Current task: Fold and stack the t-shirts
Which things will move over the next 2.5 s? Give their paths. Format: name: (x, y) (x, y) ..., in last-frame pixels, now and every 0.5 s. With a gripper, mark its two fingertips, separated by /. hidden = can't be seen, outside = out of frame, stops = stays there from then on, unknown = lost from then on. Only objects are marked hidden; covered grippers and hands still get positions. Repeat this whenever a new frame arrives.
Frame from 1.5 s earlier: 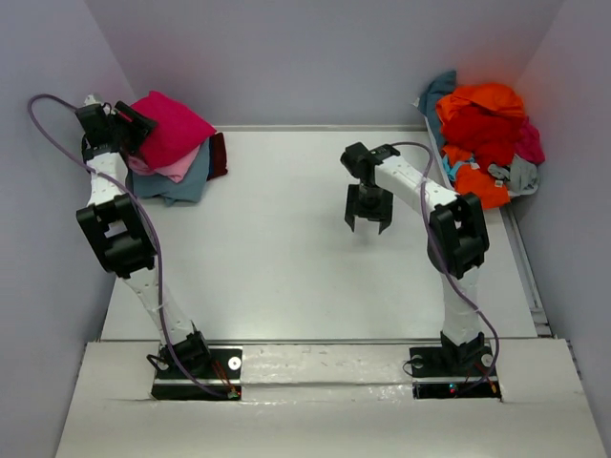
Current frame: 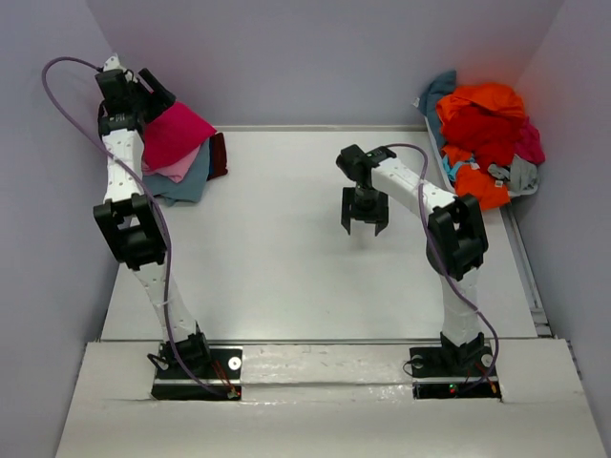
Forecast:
robot's left gripper: (153, 110)/(171, 96) (160, 140)/(176, 124) (163, 146)/(177, 130) (185, 124)/(203, 113) (172, 121)/(191, 109) (162, 148)/(176, 132)

